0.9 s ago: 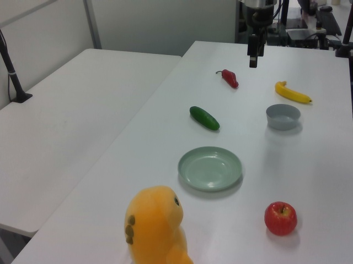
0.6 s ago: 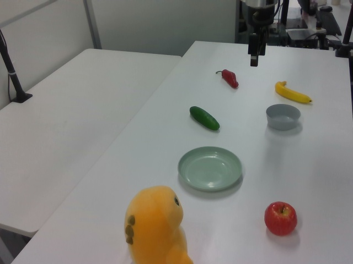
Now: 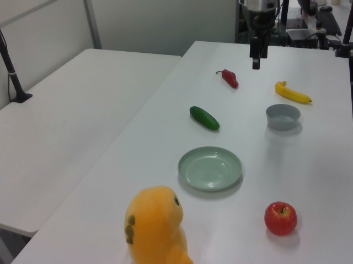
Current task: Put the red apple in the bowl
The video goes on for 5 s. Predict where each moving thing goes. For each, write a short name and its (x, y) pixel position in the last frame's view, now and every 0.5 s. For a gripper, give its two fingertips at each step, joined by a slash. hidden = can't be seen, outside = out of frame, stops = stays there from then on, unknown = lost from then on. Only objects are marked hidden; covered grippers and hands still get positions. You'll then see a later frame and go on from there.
red apple: (281, 219) (281, 219) (281, 219) (281, 219) (281, 219) (281, 219) (281, 219) (281, 219) (279, 216) (279, 215) (276, 212)
gripper: (263, 59)/(256, 69) (260, 64)/(254, 75) (255, 72)/(249, 83) (256, 89)/(253, 102) (254, 92)/(252, 106) (265, 116)/(268, 133) (279, 160)/(291, 182) (274, 193)/(287, 219) (271, 199)/(283, 222) (271, 201)/(280, 220) (270, 201)/(278, 218)

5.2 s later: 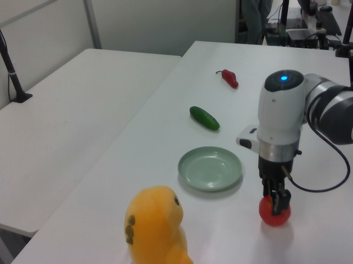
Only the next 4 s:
red apple: (275, 210) (265, 171) (266, 126) (274, 99) (284, 97) (286, 114) stops
gripper: (267, 197)/(275, 214) (257, 159)/(261, 174) (261, 113)/(262, 126) (269, 79)/(270, 89) (279, 87)/(281, 97) (279, 90)/(282, 104) (271, 75)/(267, 89) (267, 56)/(258, 65) (266, 59)/(258, 68)

